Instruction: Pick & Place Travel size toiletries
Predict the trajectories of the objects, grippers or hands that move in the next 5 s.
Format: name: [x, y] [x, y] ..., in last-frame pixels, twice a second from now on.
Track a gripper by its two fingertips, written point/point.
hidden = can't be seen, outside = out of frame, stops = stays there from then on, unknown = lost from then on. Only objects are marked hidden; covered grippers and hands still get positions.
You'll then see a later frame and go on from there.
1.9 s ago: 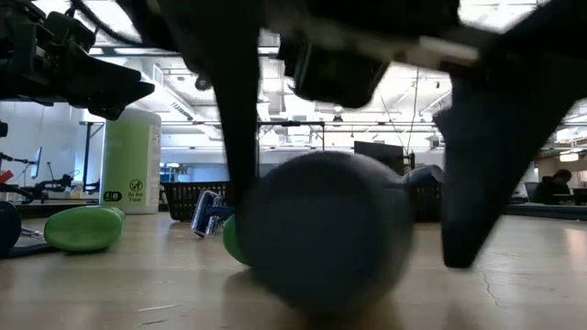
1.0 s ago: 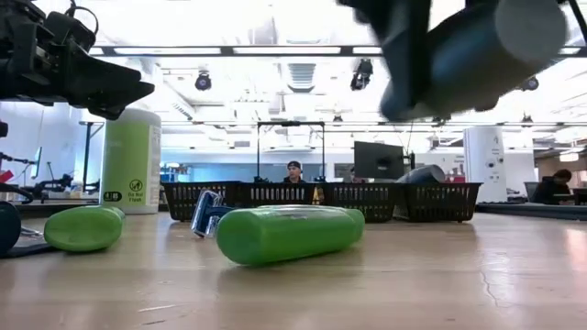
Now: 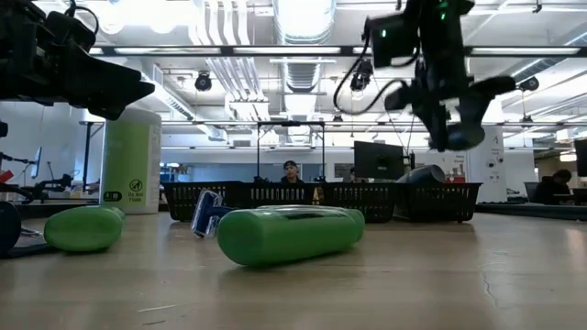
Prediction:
dark grey cylindrical bottle: [460, 137] [449, 151] [437, 166] [427, 178] stops
grey bottle: [418, 182] [411, 182] [404, 181] [399, 181] stops
robot's left gripper: [151, 99]/[139, 89] [151, 99]/[139, 89] [151, 99]/[139, 89] [151, 99]/[139, 89] [151, 99]/[139, 89] [151, 99]/[139, 89] [153, 78]/[141, 54] [144, 66]/[137, 30] [137, 42]/[126, 4] [155, 63]/[149, 31] [168, 90]/[171, 62]
robot's right gripper: [444, 151]/[466, 147] [440, 174]/[462, 174] [424, 170]/[447, 171] [410, 171]/[444, 173] [415, 155]/[458, 160] [392, 123]/[437, 140] [380, 78]/[435, 114] [344, 45]/[397, 102] outside/[370, 46] outside/[394, 21] outside/[428, 31]

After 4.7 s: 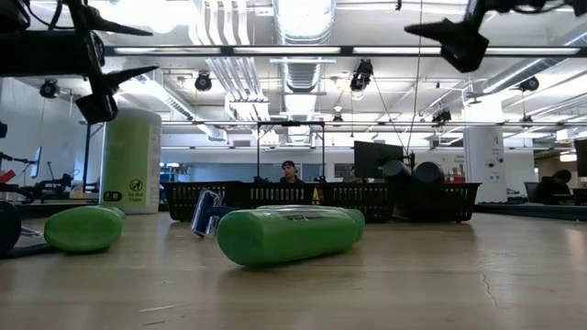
dark blue tube: [15, 242] [15, 242] [15, 242] [15, 242] [15, 242] [15, 242] [15, 242] [15, 242] [15, 242] [15, 242] [14, 221]
robot's left gripper: [158, 74]/[157, 44] [175, 99]/[180, 72] [173, 103]/[178, 85] [150, 131]/[147, 115] [114, 140]/[102, 118] [34, 132]/outside outside outside outside outside outside
robot's right gripper: outside/[408, 28] outside/[440, 32] outside/[463, 36] [485, 24]/[457, 67] [481, 56]/[456, 93] stops

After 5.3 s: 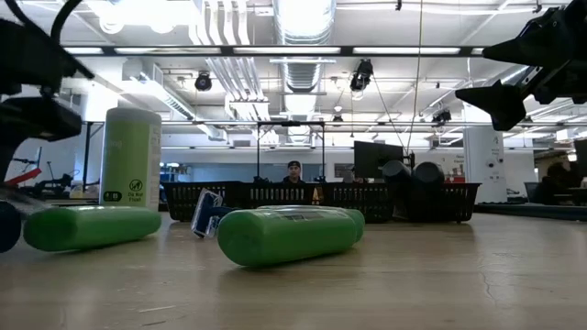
dark blue tube: [13, 204] [87, 136] [172, 118] [197, 125] [205, 158] [206, 186] hidden hidden hidden hidden hidden
robot's left gripper: outside [67, 141]/[50, 134] [158, 124]/[165, 117] [188, 128]/[201, 120] [197, 164]/[212, 157] [202, 190]/[218, 183] [198, 194]/[222, 184] [179, 162]/[198, 147] [132, 156]/[136, 138] [102, 155]/[90, 135] [12, 192]/outside

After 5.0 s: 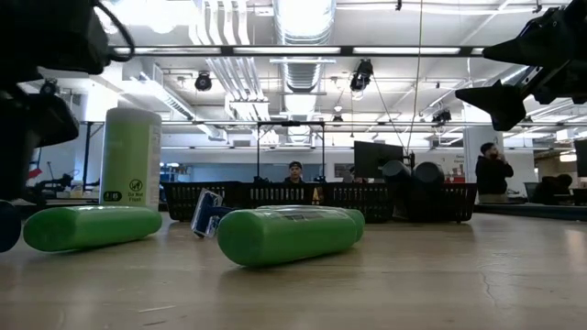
dark blue tube with round cap: [4, 226] [4, 226] [4, 226] [4, 226] [5, 226] [6, 226] [46, 197] [113, 148] [175, 115] [216, 149] [220, 190]
robot's left gripper: [19, 189]/outside outside [16, 236]/outside [24, 245]/outside [31, 247]/outside [25, 251]/outside [9, 246]/outside [121, 139]/[115, 132] [223, 116]/[233, 107] [229, 151]/[241, 145] [226, 189]/[239, 186]

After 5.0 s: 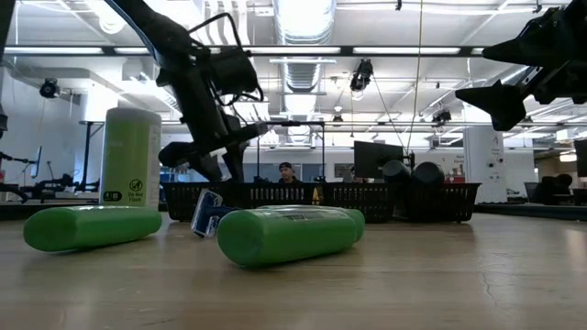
robot's left gripper: [226, 189]/[239, 186] [222, 188]/[239, 184] [221, 170]/[242, 164] [216, 154]/[235, 146] [177, 152]/[197, 143] [132, 171]/[156, 161] [116, 175]/[139, 162] [125, 159]/[146, 138] [114, 163]/[140, 140] [96, 217]/[135, 192] [87, 256]/[130, 246]

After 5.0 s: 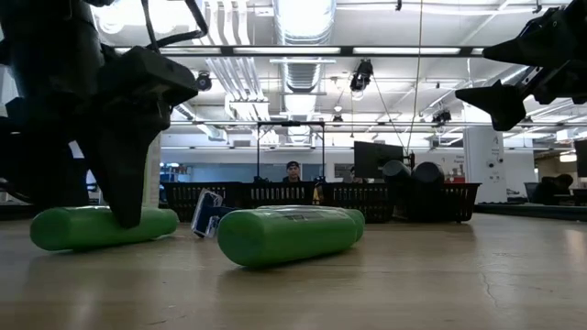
green shampoo bottle: [103, 227] [99, 225] [97, 224] [102, 222] [109, 221] [117, 219] [127, 216] [199, 167] [252, 135] [267, 140] [268, 171]
robot's left gripper: [87, 256]/[130, 246] [89, 256]/[125, 251] [89, 253]/[116, 251] [103, 231]/[130, 226] [110, 228]/[136, 224] [114, 227]/[139, 223] [128, 223]/[152, 218] [199, 178]/[223, 170] [255, 139]/[275, 129] [264, 143]/[282, 135] [260, 170]/[278, 165]

